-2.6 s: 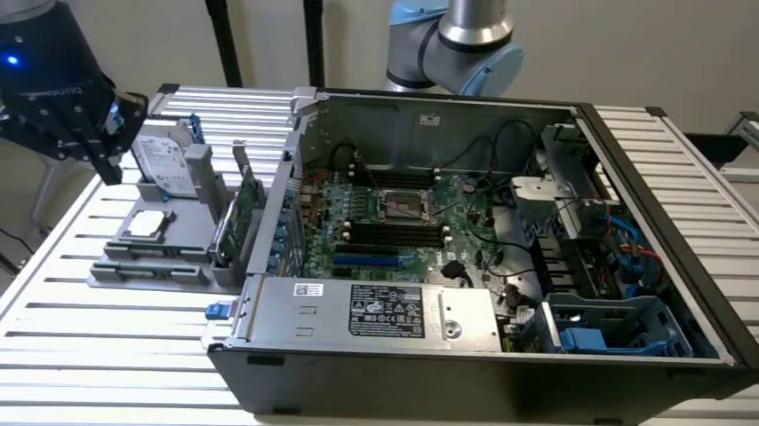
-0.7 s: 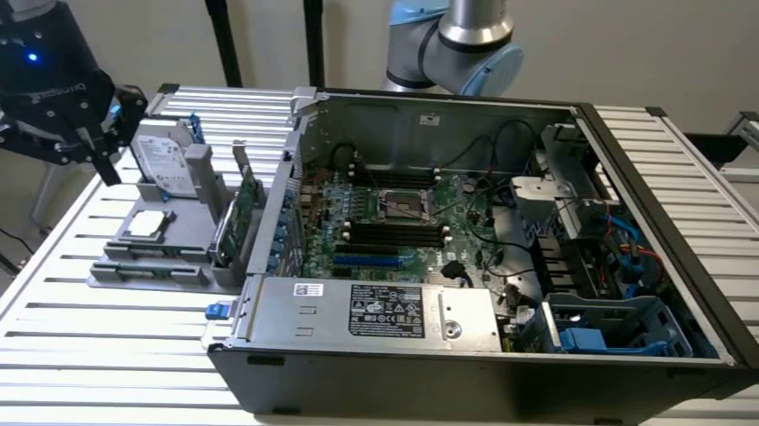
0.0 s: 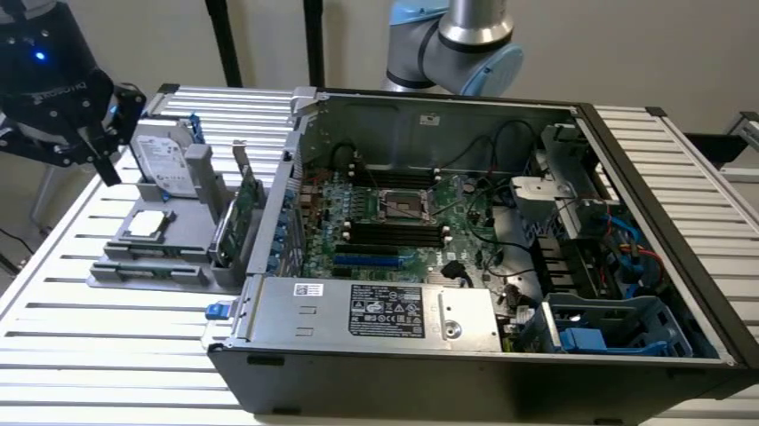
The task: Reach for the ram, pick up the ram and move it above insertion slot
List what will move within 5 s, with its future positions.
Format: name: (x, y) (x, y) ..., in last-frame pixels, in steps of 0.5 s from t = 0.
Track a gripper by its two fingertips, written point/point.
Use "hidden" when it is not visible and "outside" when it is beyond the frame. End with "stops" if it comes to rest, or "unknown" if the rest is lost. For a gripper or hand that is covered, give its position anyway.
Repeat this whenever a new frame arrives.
gripper: (115, 182)/(115, 182) (115, 182)/(114, 182) (114, 182)/(113, 182) (113, 183)/(113, 183) (113, 183)/(113, 184) (113, 185)/(113, 185) (114, 186)/(113, 187) (114, 188)/(114, 189) (115, 190)/(115, 191) (115, 190)/(114, 191) (121, 187)/(112, 200)

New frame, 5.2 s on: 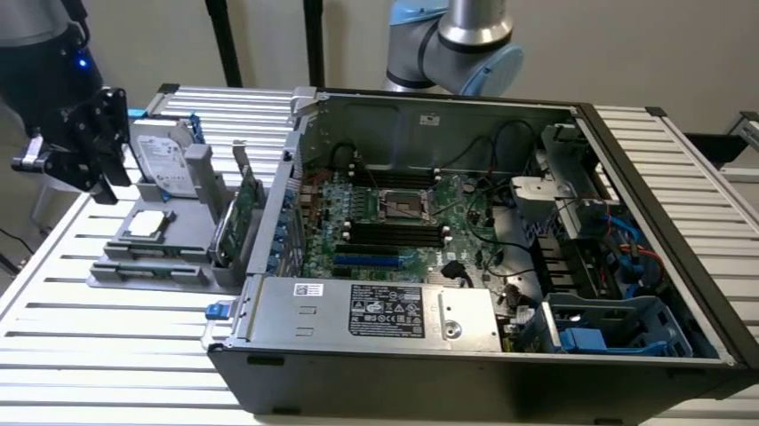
gripper: (124, 187)/(112, 204) (127, 193)/(115, 210) (130, 199)/(118, 216) (131, 205)/(120, 222) (133, 211)/(122, 228) (135, 217)/(124, 234) (137, 223)/(126, 240) (139, 229)/(128, 246) (141, 235)/(130, 252) (143, 240)/(133, 258) (145, 245)/(135, 263)

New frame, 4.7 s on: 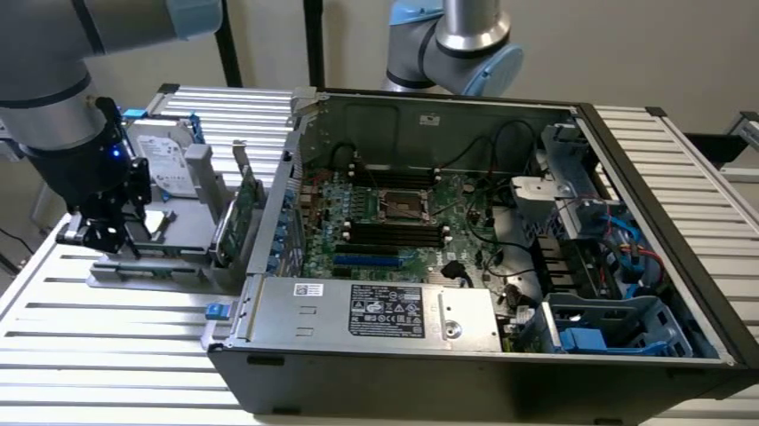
gripper: (144, 242)/(134, 260) (146, 247)/(136, 264) (148, 252)/(139, 269) (151, 256)/(142, 273) (154, 260)/(144, 277) (155, 264)/(147, 281) stops

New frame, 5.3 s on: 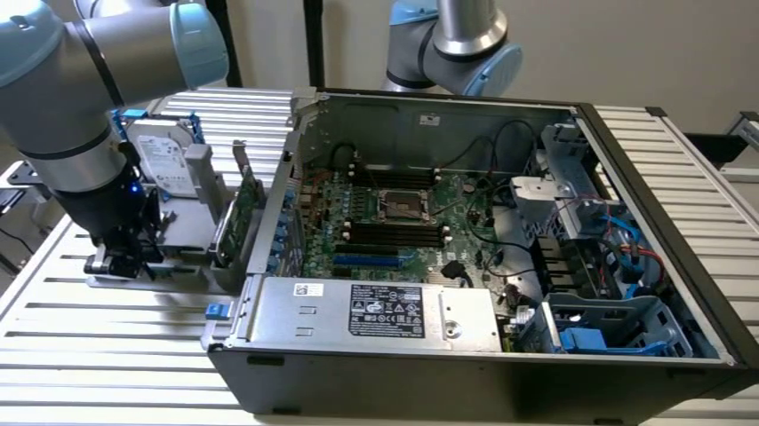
green RAM stick: (147, 272) (147, 272) (147, 272) (147, 272) (147, 272) (147, 272) (147, 271) (146, 268) (143, 263) (138, 254) (135, 243)
gripper: (155, 266)/(147, 283) (153, 271)/(150, 278) (152, 273)/(151, 275) (152, 273)/(151, 275) (152, 273)/(151, 275) (152, 273)/(151, 275) (152, 273)/(151, 275) (151, 271)/(150, 273) (148, 266)/(147, 268) (142, 257)/(141, 259) (136, 245)/(135, 248)

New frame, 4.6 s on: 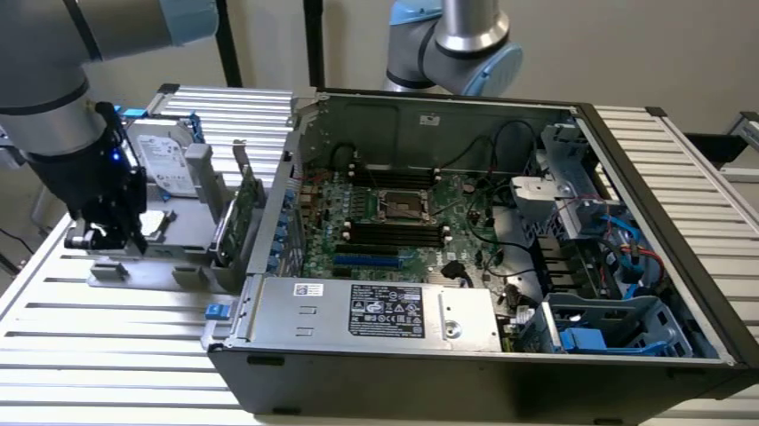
green RAM stick: (138, 252) (134, 241) (133, 229) (137, 215) (141, 201) (147, 187) (157, 173) (174, 168) (197, 166) (217, 164) (229, 163)
gripper: (141, 254)/(140, 257) (136, 243)/(135, 245) (138, 231)/(137, 233) (144, 218)/(143, 221) (150, 205)/(149, 207) (156, 190)/(155, 192) (167, 174)/(165, 176) (187, 168)/(186, 170) (209, 165)/(208, 168) (230, 164)/(229, 166) (251, 163)/(251, 166)

